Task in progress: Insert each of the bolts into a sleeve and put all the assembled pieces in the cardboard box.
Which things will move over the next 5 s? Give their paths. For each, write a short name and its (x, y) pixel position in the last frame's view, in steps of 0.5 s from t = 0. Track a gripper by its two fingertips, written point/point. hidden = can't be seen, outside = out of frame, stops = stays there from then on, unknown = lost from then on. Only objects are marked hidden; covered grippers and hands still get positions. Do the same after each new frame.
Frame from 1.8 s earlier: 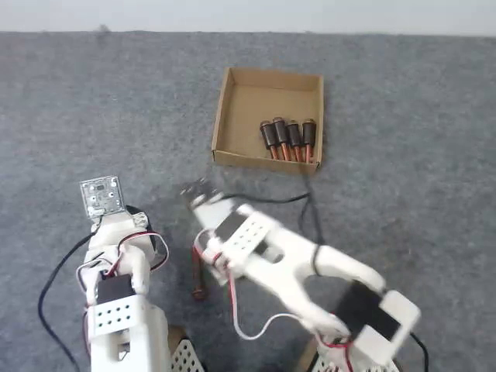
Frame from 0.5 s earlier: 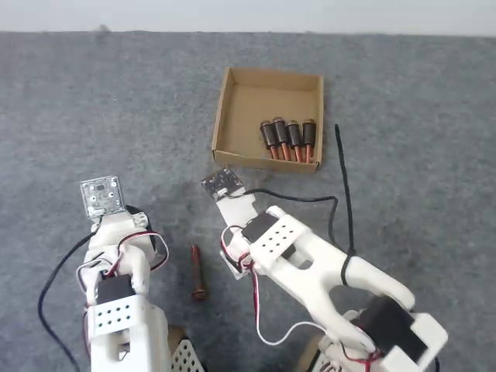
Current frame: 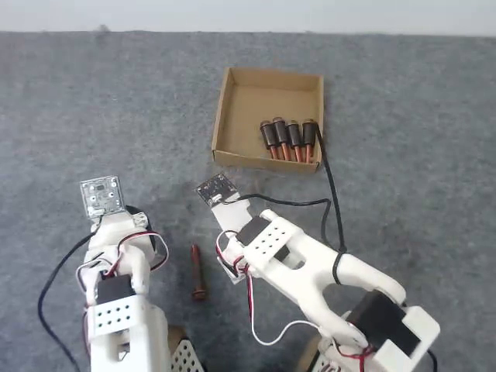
copper-colored bolt: (198, 273) (198, 273) (198, 273) (198, 273) (198, 273) (198, 273) (198, 273) (198, 272) (198, 268) hidden (248, 239)
left gripper: (124, 208)/(130, 207) (124, 208)/(130, 207) (130, 211)/(138, 210) (145, 221)/(160, 221) (156, 231)/(175, 234) (171, 243)/(193, 246) (186, 253)/(208, 257) (190, 259)/(205, 260) (196, 255)/(206, 258) (222, 219)/(226, 227) (241, 232)/(245, 246)
right gripper: (248, 265)/(261, 257) (255, 251)/(268, 244) (297, 212)/(312, 210) (325, 199)/(339, 199) (324, 200)/(339, 199) (324, 201)/(339, 200) (324, 201)/(339, 200) (324, 201)/(339, 200) (328, 200)/(343, 200) (349, 198)/(363, 200) (349, 198)/(363, 200)

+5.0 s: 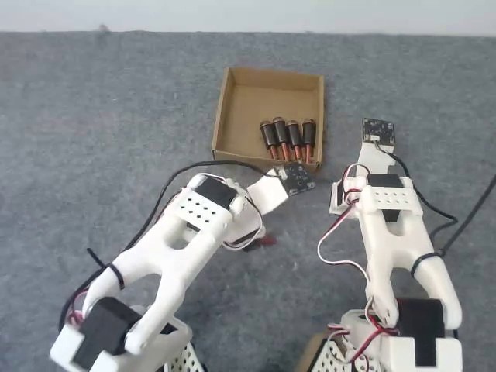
copper-colored bolt: (248, 239) (248, 239) (248, 239) (248, 238) (249, 234) (254, 220) (264, 216) (264, 216) (264, 216) (264, 216) (257, 218)
left gripper: (241, 232)/(245, 246) (224, 245)/(233, 254) (215, 253)/(227, 258) (225, 246)/(234, 250) (229, 236)/(236, 238) (228, 214)/(236, 215) (249, 212)/(256, 213) (249, 221)/(258, 222) (247, 219)/(272, 219) (248, 208)/(267, 203) (248, 207)/(262, 205)

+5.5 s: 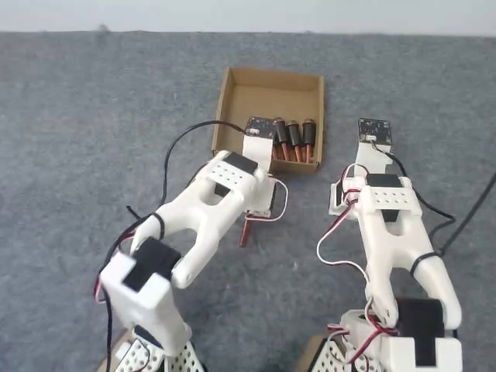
copper-colored bolt: (249, 220) (209, 198) (172, 186) (164, 190) (164, 188) (164, 187) (164, 187) (183, 171) (207, 151) (231, 132) (235, 128)
black sleeve: hidden hidden hidden hidden (301, 85) (277, 126) (267, 167) (266, 177) (266, 180) stops
left gripper: (247, 205)/(257, 208) (203, 185)/(213, 184) (164, 173)/(174, 171) (156, 177)/(166, 175) (156, 175)/(166, 173) (156, 175)/(166, 172) (156, 174)/(166, 172) (175, 158)/(186, 157) (200, 139)/(211, 138) (224, 119)/(235, 119) (229, 114)/(241, 115)
right gripper: (348, 198)/(363, 200) (348, 190)/(363, 192) (350, 168)/(365, 169) (344, 123)/(360, 123) (300, 97)/(319, 94) (268, 132)/(286, 126) (259, 172)/(276, 165) (258, 181)/(275, 174) (258, 184)/(275, 177) stops

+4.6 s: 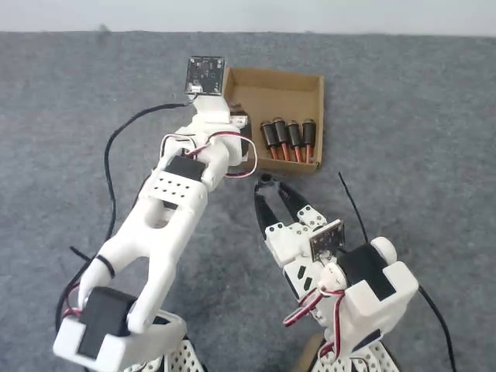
copper-colored bolt: (236, 128) (239, 130) (256, 141) (266, 148) (267, 151) (267, 156) (265, 170) (264, 179) (264, 180) (266, 184) (268, 188)
left gripper: (229, 115)/(240, 115) (232, 116)/(244, 117) (249, 127)/(262, 131) (259, 135)/(273, 139) (261, 139)/(274, 143) (261, 144)/(274, 149) (259, 158)/(272, 163) (258, 167)/(271, 172) (257, 168)/(271, 173) (259, 172)/(274, 178) (259, 174)/(280, 184)

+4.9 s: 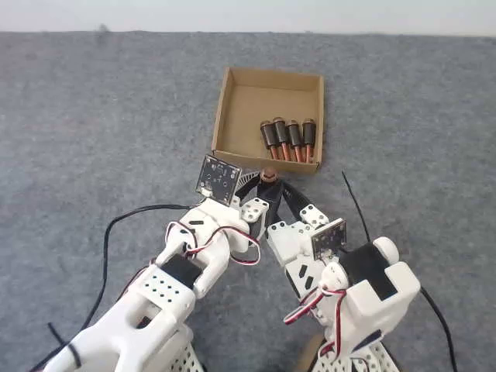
copper-colored bolt: (267, 188) (269, 188) (268, 188) (271, 188) (276, 186) (288, 175) (303, 152) (308, 125) (302, 127) hidden (299, 136)
black sleeve: (267, 187) (269, 185) (268, 185) (271, 184) (276, 183) (288, 172) (303, 147) (309, 117) (301, 119) hidden hidden
left gripper: (260, 175)/(277, 183) (254, 170)/(288, 186) (240, 170)/(284, 188) (177, 153)/(205, 154) (142, 179)/(151, 179) (125, 201)/(130, 201) (130, 217)/(137, 216) (138, 222)/(145, 221) stops
right gripper: (260, 187)/(277, 180) (261, 186)/(278, 180) (260, 186)/(277, 180) (263, 185)/(281, 179) (268, 183)/(285, 178) (280, 174)/(298, 169) (295, 149)/(313, 145) (300, 121)/(317, 118) (294, 122)/(310, 119) (290, 129)/(306, 126) (298, 125)/(315, 122)

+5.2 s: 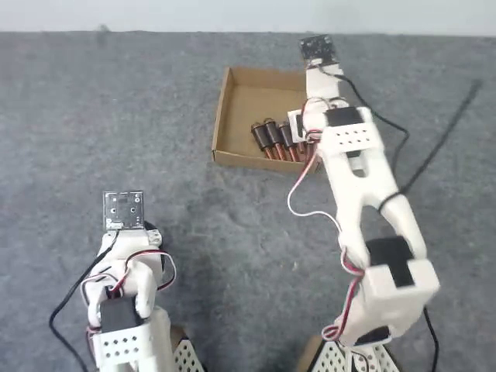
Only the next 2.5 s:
right gripper: (302, 122)/(320, 119) (322, 154)/(339, 151) (335, 204)/(349, 202) (330, 233)/(338, 231) (328, 249)/(335, 248) (328, 255)/(335, 254)

